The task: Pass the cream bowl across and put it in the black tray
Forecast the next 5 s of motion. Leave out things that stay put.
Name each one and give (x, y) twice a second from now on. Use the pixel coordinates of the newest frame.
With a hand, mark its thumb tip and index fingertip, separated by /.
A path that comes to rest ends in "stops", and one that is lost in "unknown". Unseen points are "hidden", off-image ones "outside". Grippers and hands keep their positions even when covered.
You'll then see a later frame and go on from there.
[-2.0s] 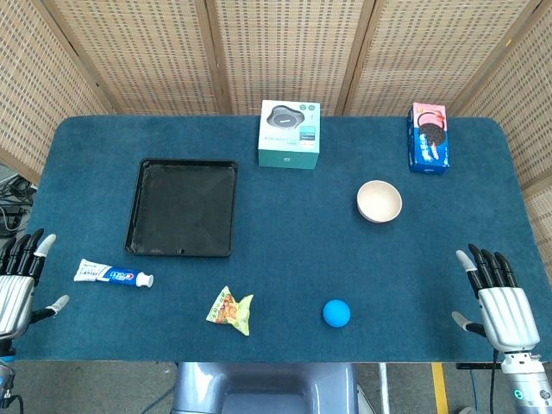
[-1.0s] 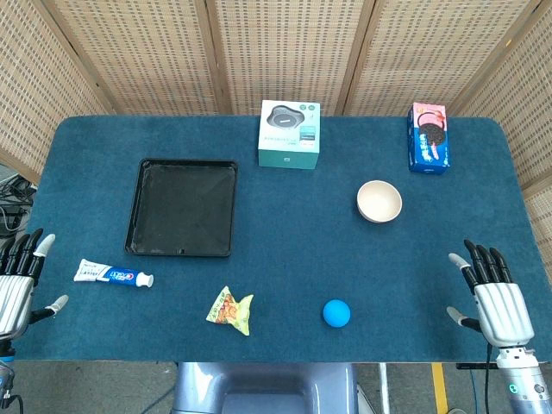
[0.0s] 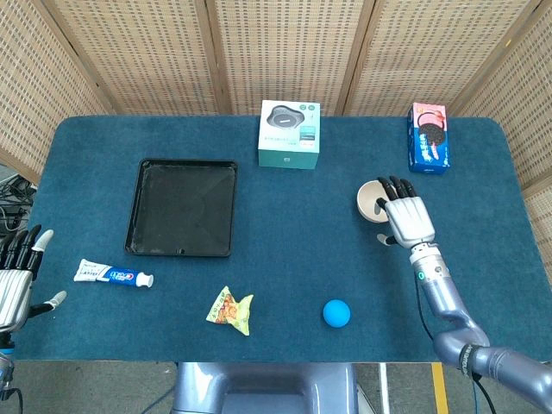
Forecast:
cream bowl: (379, 202) (379, 202) (379, 201) (378, 200) (376, 199) (347, 199) (304, 209) (284, 212) (277, 213) stops
left robot hand: (65, 292)/(52, 230) (67, 291)/(56, 229) (68, 291)/(57, 229) (68, 291)/(57, 229) (67, 291)/(56, 229) (68, 291)/(56, 229) (71, 293)/(61, 231) (71, 293)/(61, 231) (73, 294)/(63, 231) (76, 295)/(67, 233) (91, 288)/(85, 228)
right robot hand: (379, 235)/(377, 211) (377, 225)/(377, 208) (379, 225)/(380, 208) (379, 221)/(381, 203) (373, 221)/(374, 202) (347, 223)/(346, 204) (308, 233)/(305, 214) (291, 237)/(283, 211) (306, 244)/(289, 198) (367, 253)/(356, 198) (424, 288)/(425, 231)

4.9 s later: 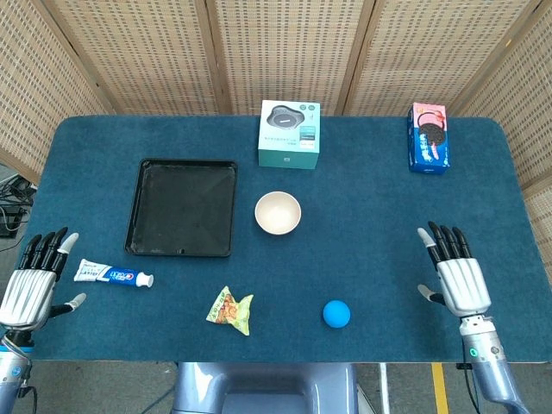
cream bowl: (278, 213) (278, 213) (278, 213) (278, 213) (278, 213) (278, 213) (280, 213) (275, 209) (237, 192) (184, 194) (187, 197)
left robot hand: (85, 295)/(77, 234) (123, 264)/(125, 208) (184, 241)/(196, 201) (231, 231)/(250, 200) (249, 238)/(268, 210) (258, 238)/(278, 213) (261, 236)/(281, 215) (255, 233)/(273, 211) (216, 219)/(233, 195) (172, 221)/(182, 197) (174, 223)/(184, 198)
right robot hand: (419, 286)/(419, 229) (440, 291)/(447, 233) (447, 286)/(461, 227) (455, 282)/(473, 222) (459, 280)/(480, 220) (461, 279)/(485, 219) (464, 278)/(490, 217) (465, 278)/(491, 217) (464, 279)/(490, 218) (459, 281)/(483, 221) (460, 281)/(485, 221)

